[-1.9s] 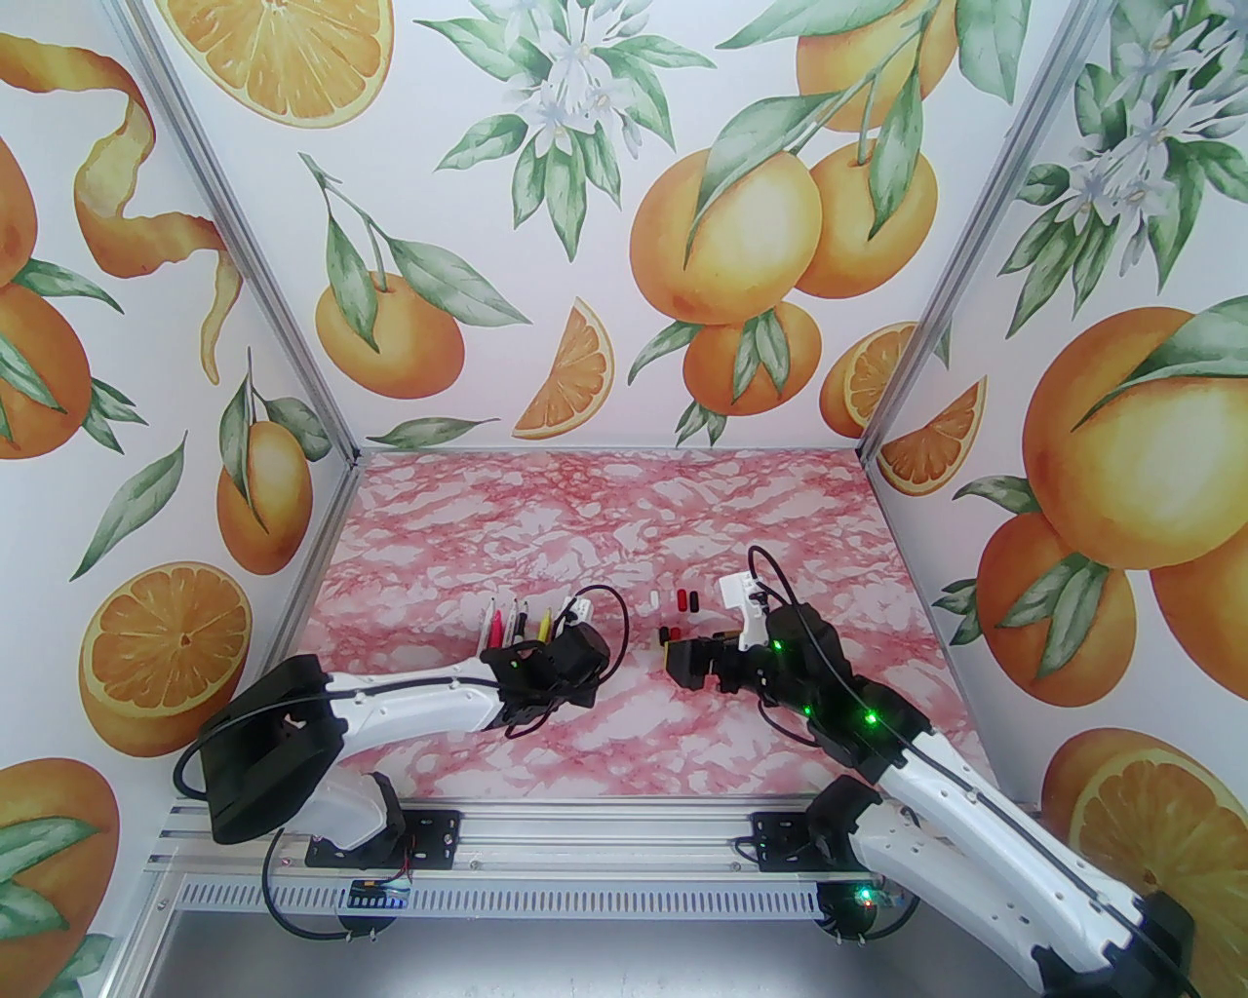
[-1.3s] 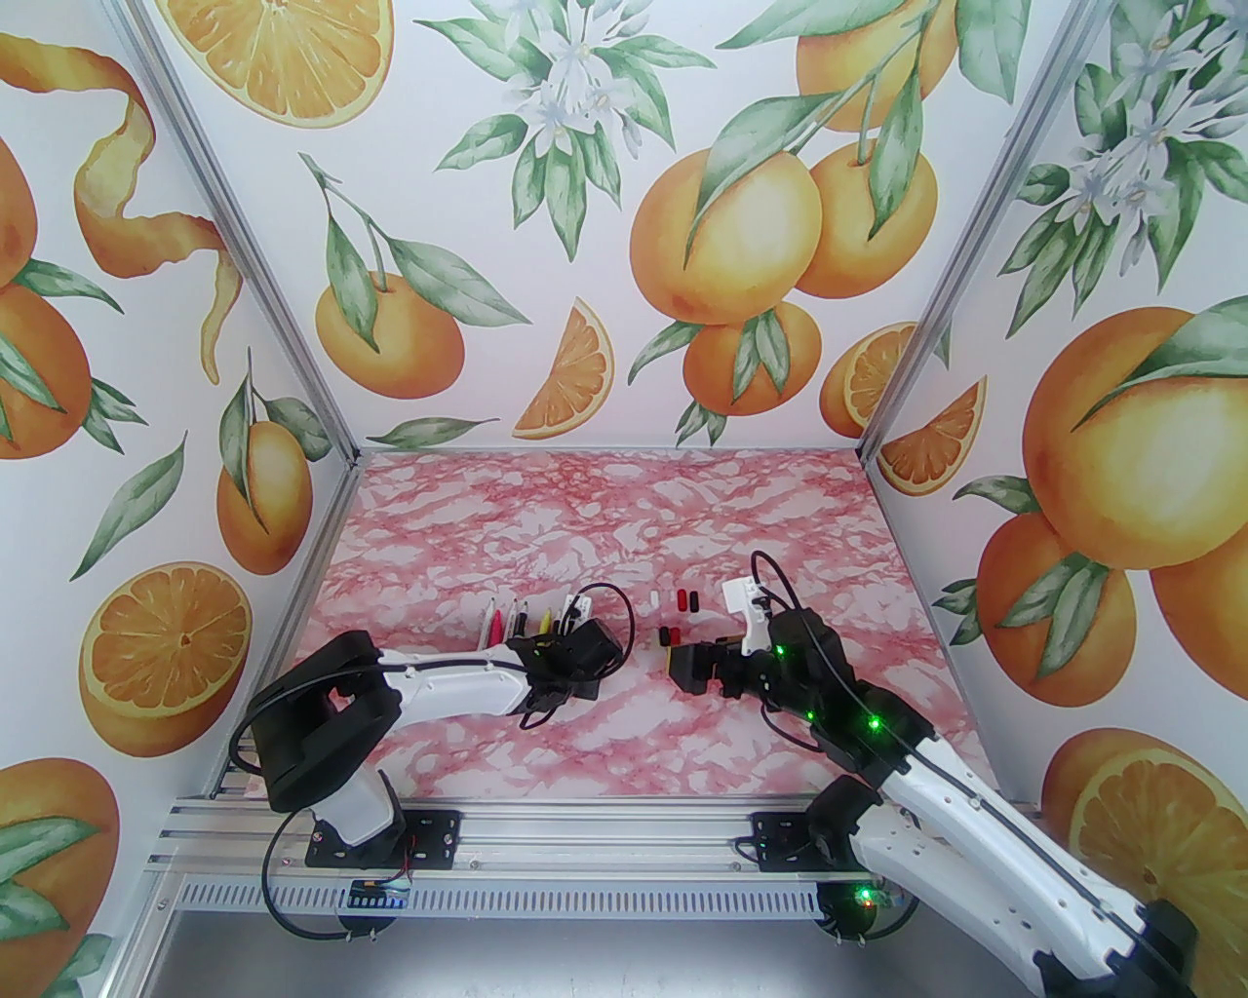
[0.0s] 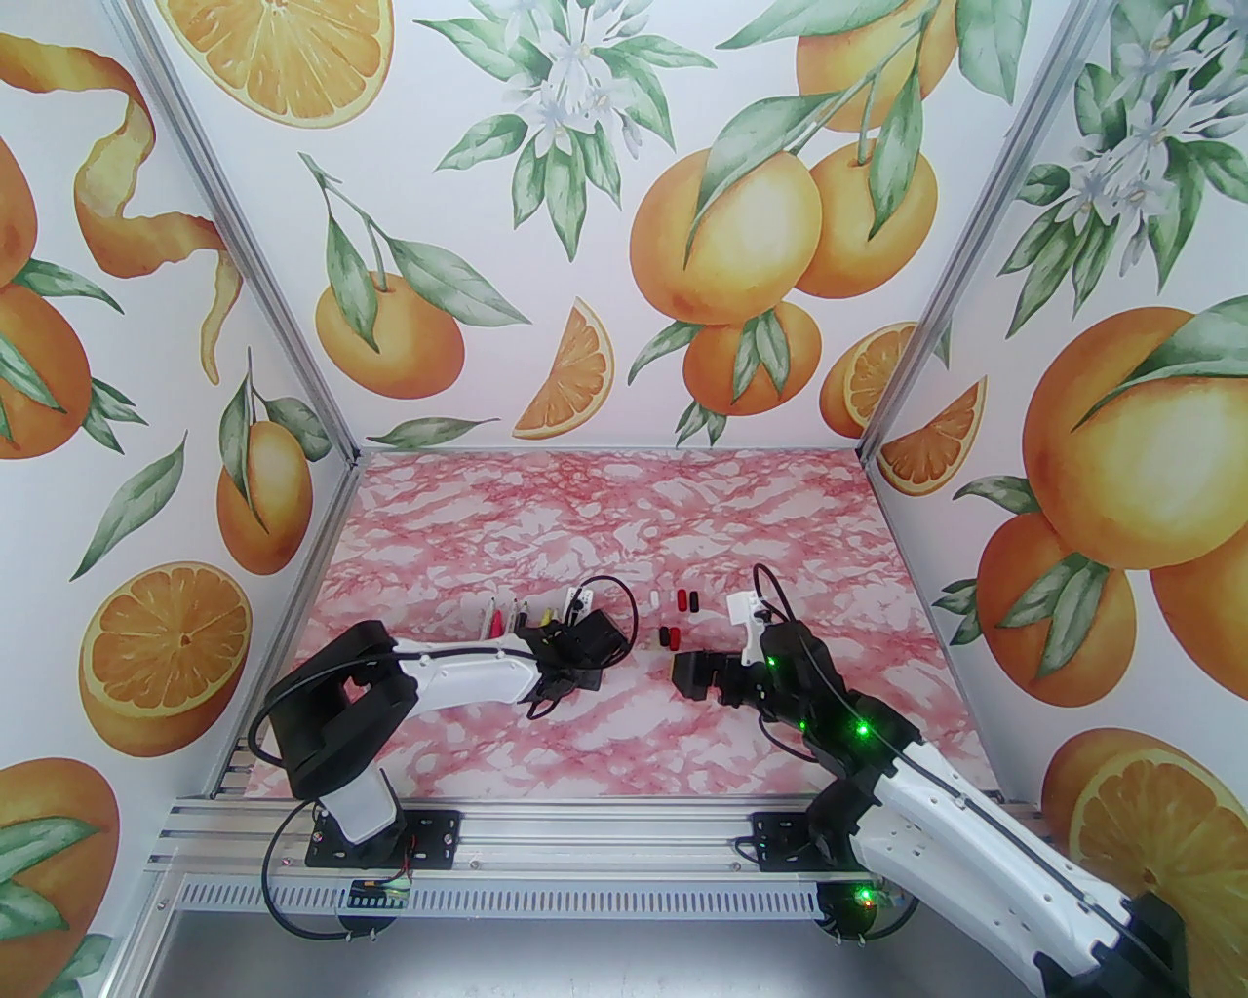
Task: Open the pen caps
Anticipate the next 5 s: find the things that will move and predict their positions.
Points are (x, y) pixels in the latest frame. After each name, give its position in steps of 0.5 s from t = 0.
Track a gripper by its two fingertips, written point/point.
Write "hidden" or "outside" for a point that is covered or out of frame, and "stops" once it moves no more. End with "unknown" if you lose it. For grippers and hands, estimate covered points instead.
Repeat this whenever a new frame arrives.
black marker with white ends: hidden hidden (776, 651) (776, 651) (776, 651) (770, 649) (753, 637) (731, 620) (709, 604) (679, 593) (666, 589)
translucent white pen cap: hidden hidden hidden hidden hidden hidden hidden hidden (712, 559) (689, 551) (676, 550)
left gripper: (562, 663)/(587, 671) (562, 641)/(599, 657) (599, 637)/(643, 671) (591, 637)/(636, 678) (578, 636)/(623, 677) (571, 635)/(616, 676) (578, 634)/(623, 671) (594, 631)/(638, 661) (609, 628)/(652, 651) (634, 620)/(664, 634) (657, 621)/(670, 629)
right gripper: (683, 653)/(675, 671) (718, 637)/(708, 659) (751, 614)/(735, 634) (784, 626)/(755, 635) (785, 631)/(753, 638) (779, 635)/(758, 637) (761, 624)/(749, 625) (739, 604)/(727, 609) (716, 585)/(705, 592) (687, 577)/(675, 584) (674, 578)/(660, 584)

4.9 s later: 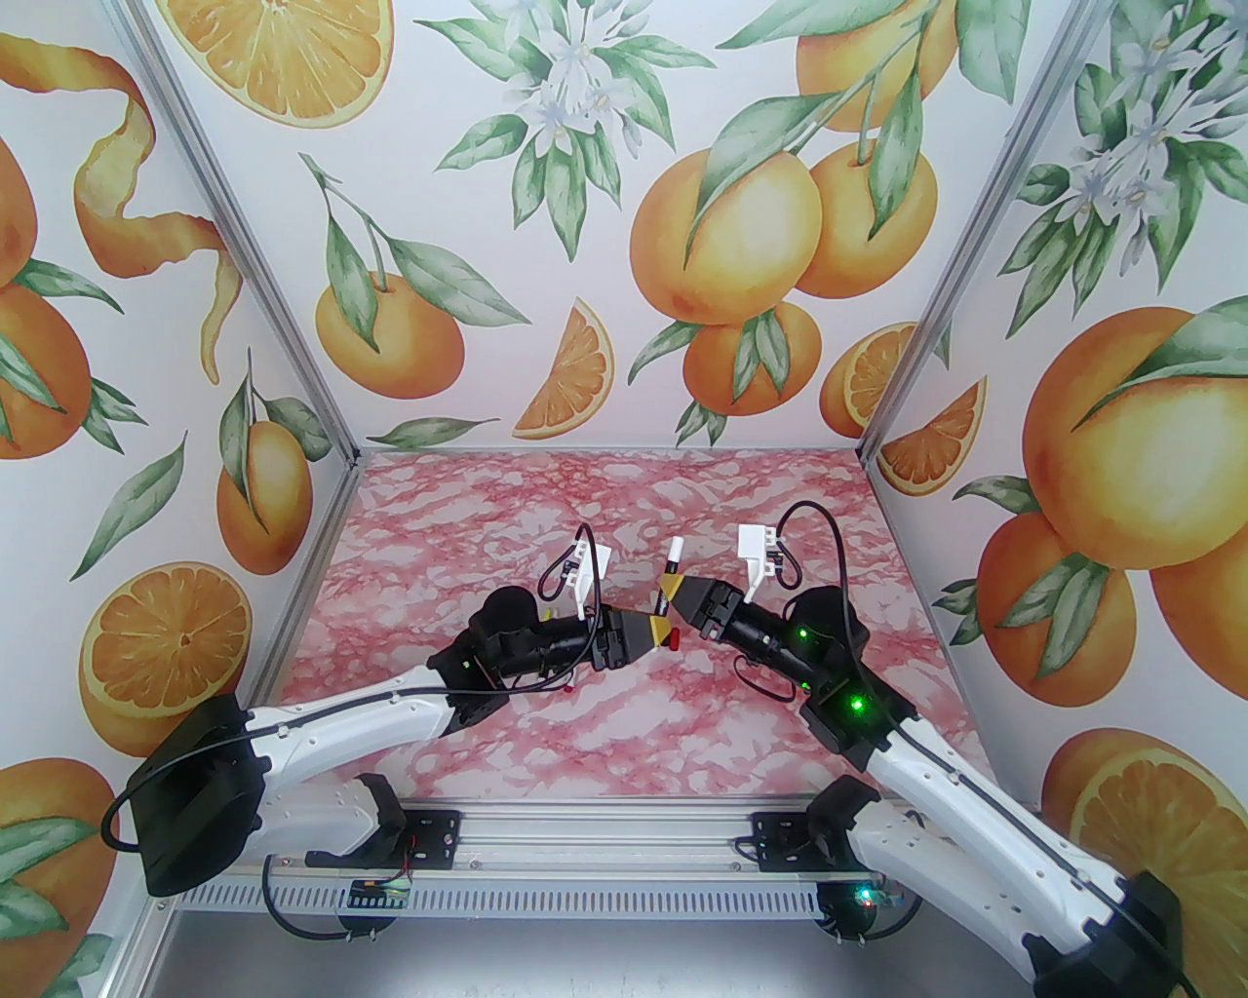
black marker with white ends: (667, 589) (661, 593) (667, 612) (676, 633) (681, 644) (681, 645) (681, 637) (683, 645) (688, 651) (690, 662) (679, 655)
translucent white pen cap: (677, 550) (671, 554) (679, 576) hidden hidden hidden hidden hidden hidden hidden hidden
left gripper: (657, 620)/(671, 628) (657, 626)/(669, 634) (654, 647)/(666, 656) (658, 668)/(670, 678) (661, 678)/(673, 687) (661, 678)/(673, 688) (665, 649)/(688, 672) (667, 655)/(688, 676) (673, 663)/(688, 680) (677, 678)/(691, 693) (668, 675)/(682, 687)
right gripper: (675, 577)/(661, 583) (669, 581)/(657, 587) (677, 588)/(665, 596) (683, 592)/(671, 602) (686, 591)/(674, 601) (686, 591)/(675, 600) (684, 585)/(673, 595) (688, 593)/(677, 602) (696, 596)/(684, 606) (716, 573)/(704, 583) (730, 576)/(720, 586)

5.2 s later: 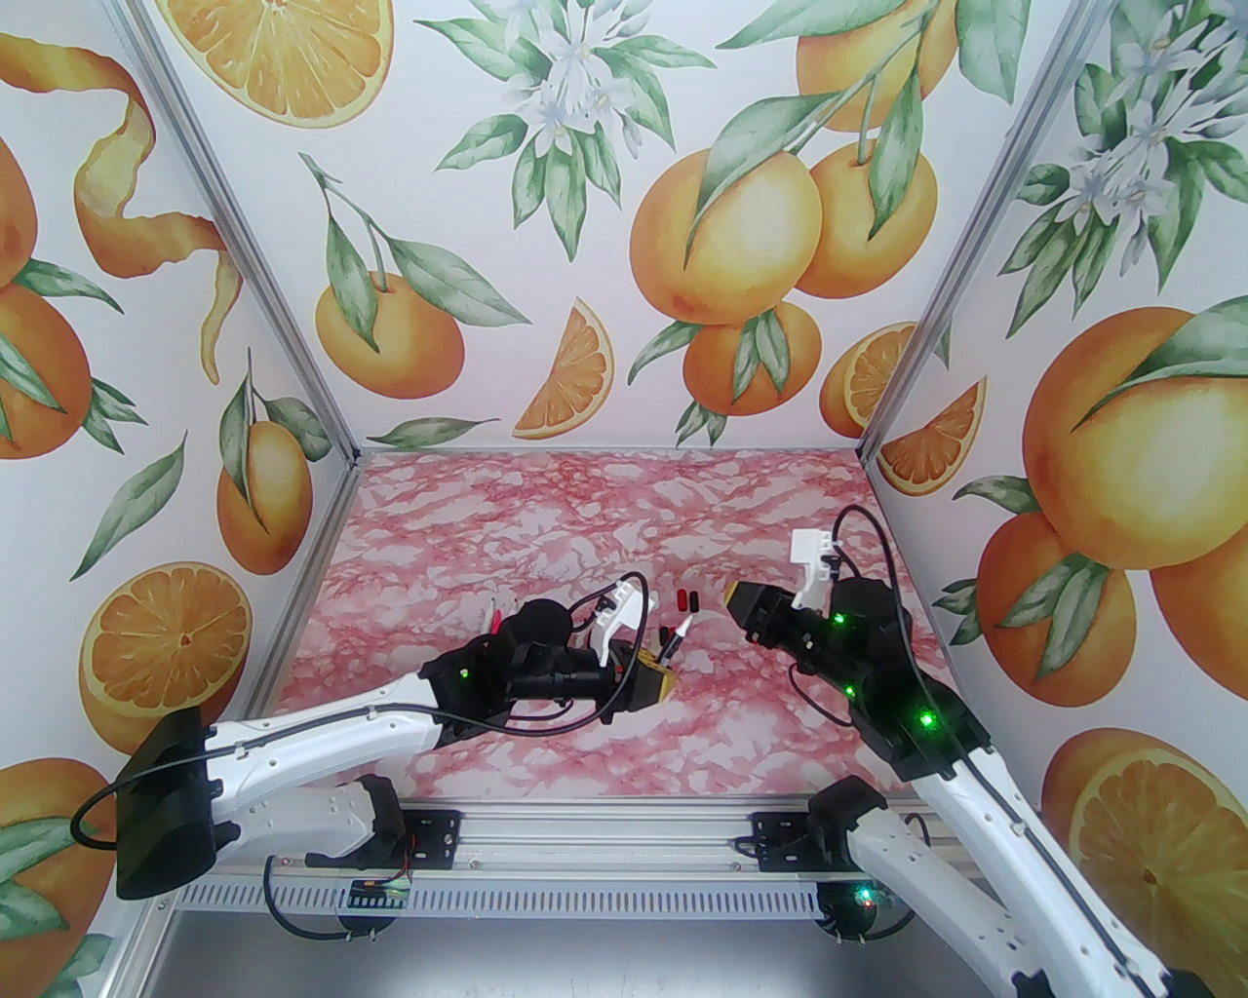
black marker with white ends: (671, 647) (638, 637) (635, 639) (630, 641) (630, 641) (630, 641) (630, 641) (616, 651) (598, 653) (588, 639) (593, 637)
left gripper: (661, 669)/(675, 680) (630, 653)/(644, 663) (627, 654)/(641, 664) (622, 659)/(636, 669) (622, 659)/(636, 669) (622, 659)/(636, 669) (622, 659)/(636, 669) (608, 667)/(621, 674) (588, 673)/(600, 678) (578, 665)/(590, 669) (581, 665)/(593, 669)
right gripper: (735, 585)/(725, 595) (718, 630)/(710, 639) (700, 631)/(692, 639) (692, 641)/(684, 647) (696, 645)/(686, 649) (698, 643)/(684, 647) (696, 632)/(681, 641) (687, 622)/(673, 642) (699, 645)/(687, 666) (712, 660)/(700, 680) (714, 667)/(702, 686)

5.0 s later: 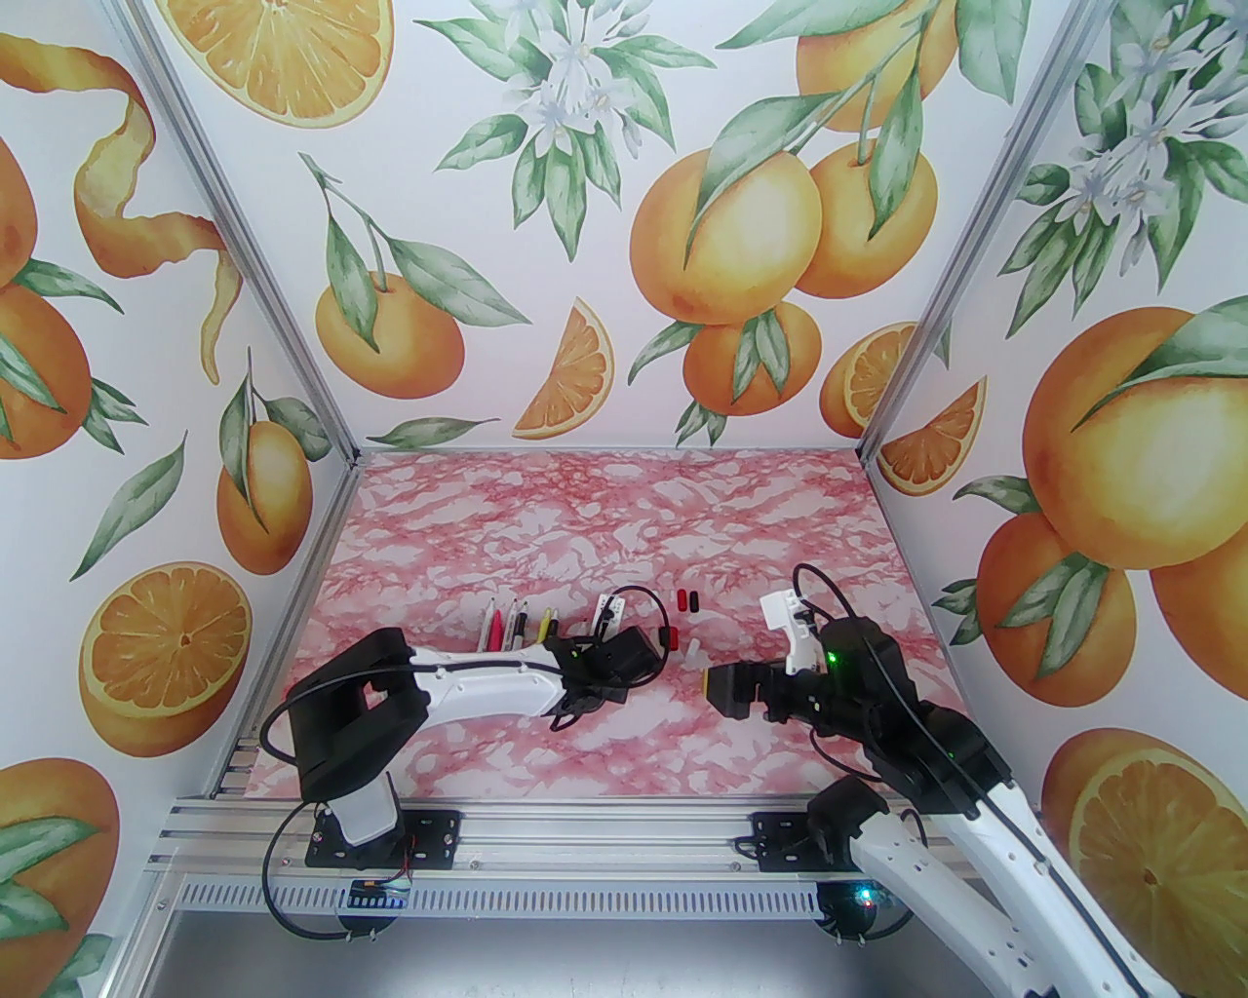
left gripper: (581, 665)/(593, 669) (580, 665)/(591, 669) (578, 665)/(590, 669) (577, 661)/(594, 666) (577, 653)/(606, 661) (576, 636)/(615, 648) (546, 616)/(590, 628) (467, 607)/(526, 614) (382, 601)/(461, 602) (372, 584)/(451, 585) (394, 570)/(468, 576)
right gripper: (714, 667)/(702, 686) (713, 665)/(701, 685) (712, 664)/(700, 683) (712, 663)/(700, 682) (712, 663)/(700, 682) (713, 659)/(701, 678) (711, 646)/(700, 664) (712, 631)/(701, 649) (715, 621)/(704, 638) (714, 622)/(702, 640) (719, 610)/(715, 629)

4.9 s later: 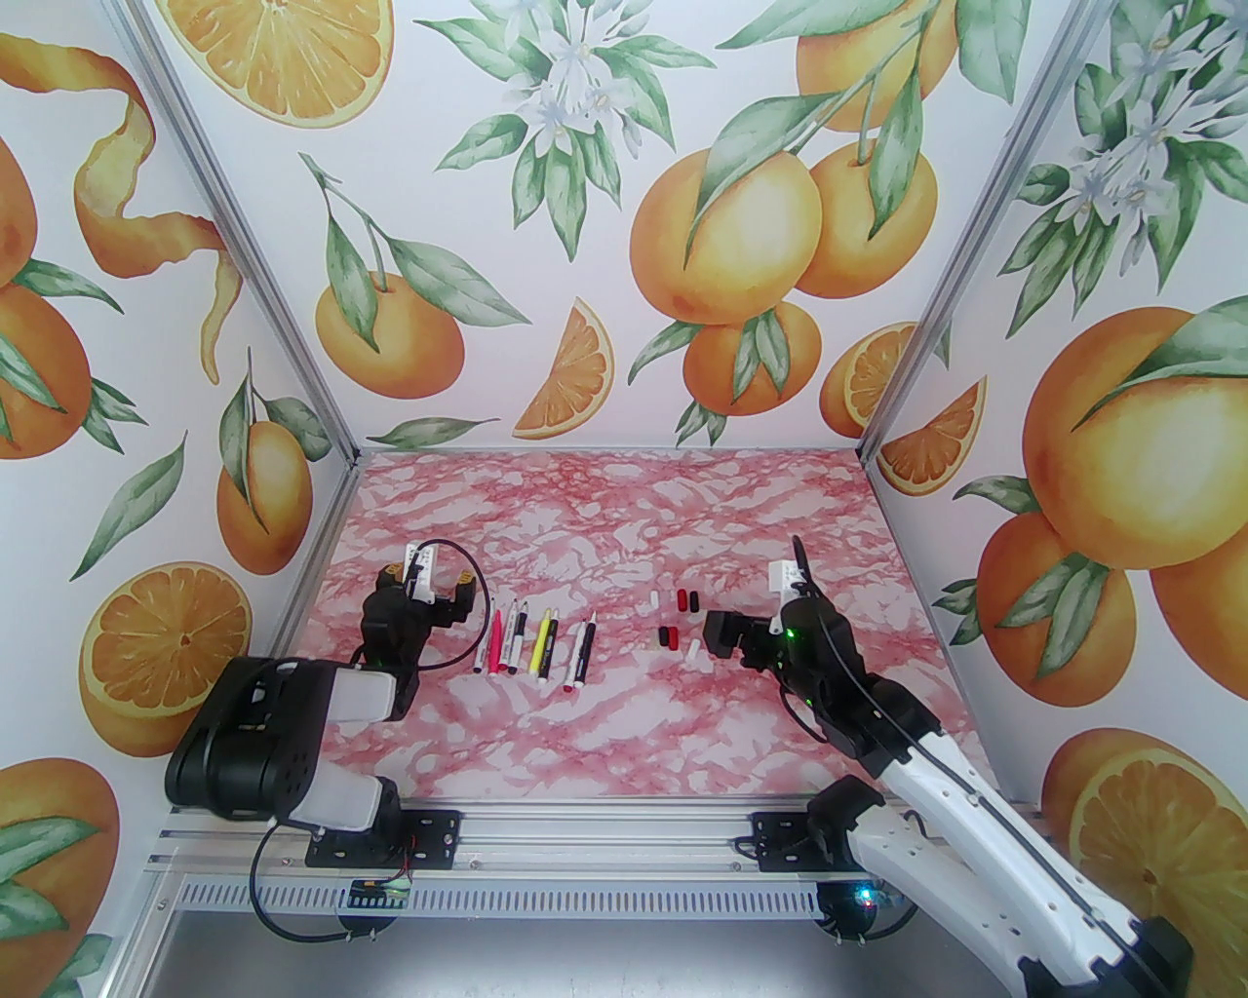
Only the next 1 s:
right gripper: (716, 614)/(704, 634) (734, 594)/(763, 611) (753, 573)/(821, 588)

